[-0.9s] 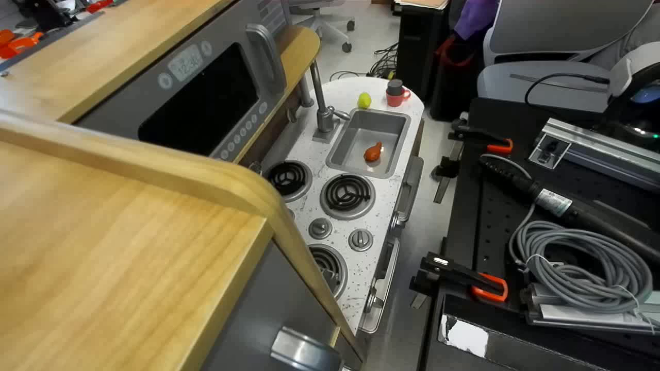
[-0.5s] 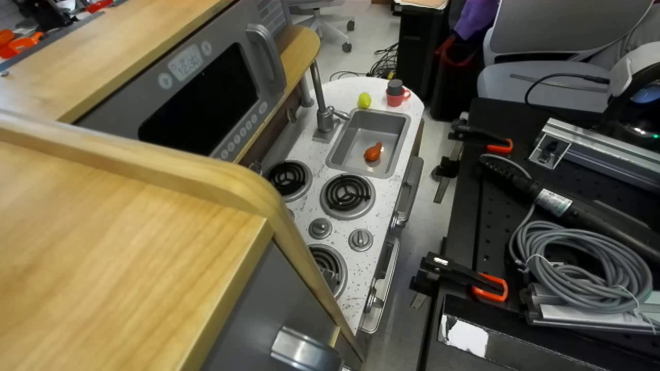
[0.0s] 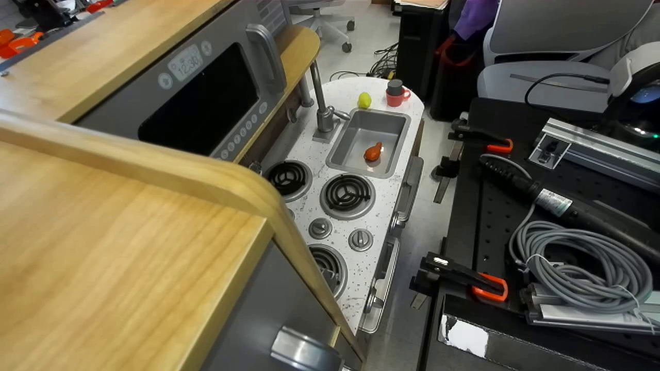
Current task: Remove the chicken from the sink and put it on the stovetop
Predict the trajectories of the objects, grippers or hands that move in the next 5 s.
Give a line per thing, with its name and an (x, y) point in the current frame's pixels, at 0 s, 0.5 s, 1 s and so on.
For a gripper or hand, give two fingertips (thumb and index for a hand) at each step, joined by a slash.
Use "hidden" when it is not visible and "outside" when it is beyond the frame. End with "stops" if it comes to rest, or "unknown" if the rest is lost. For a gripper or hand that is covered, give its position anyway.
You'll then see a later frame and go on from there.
gripper: outside outside outside outside outside outside (398, 61)/(384, 88) (403, 107)/(392, 132) (396, 122)/(386, 146) (379, 125)/(372, 149) (374, 138)/(373, 161)

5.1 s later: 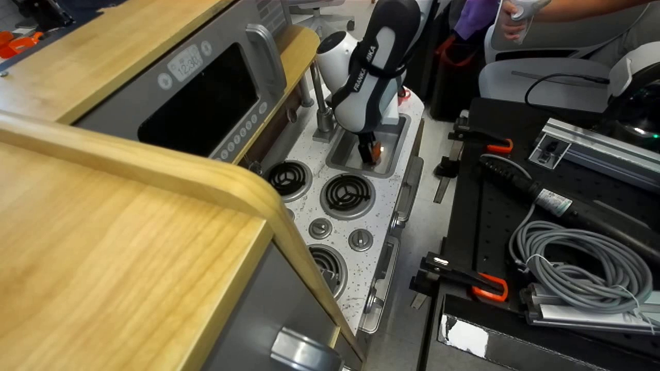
brown toy chicken drumstick: (373, 153) (372, 151) (370, 150) (368, 147) (364, 132) (362, 133) (358, 148) (348, 168) (348, 180) (349, 183) (349, 186)
human hand: (511, 1)/(504, 9) outside outside outside outside outside outside (602, 1)/(592, 4) (603, 2)/(605, 13) outside outside
gripper: (373, 140)/(374, 162) (374, 145)/(381, 164) (373, 147)/(379, 159) (368, 143)/(371, 151) (364, 130)/(367, 138) (360, 123)/(364, 134) (359, 144)/(363, 156) (349, 164)/(353, 175) (349, 176)/(352, 186) (350, 180)/(354, 194) (348, 154)/(354, 181)

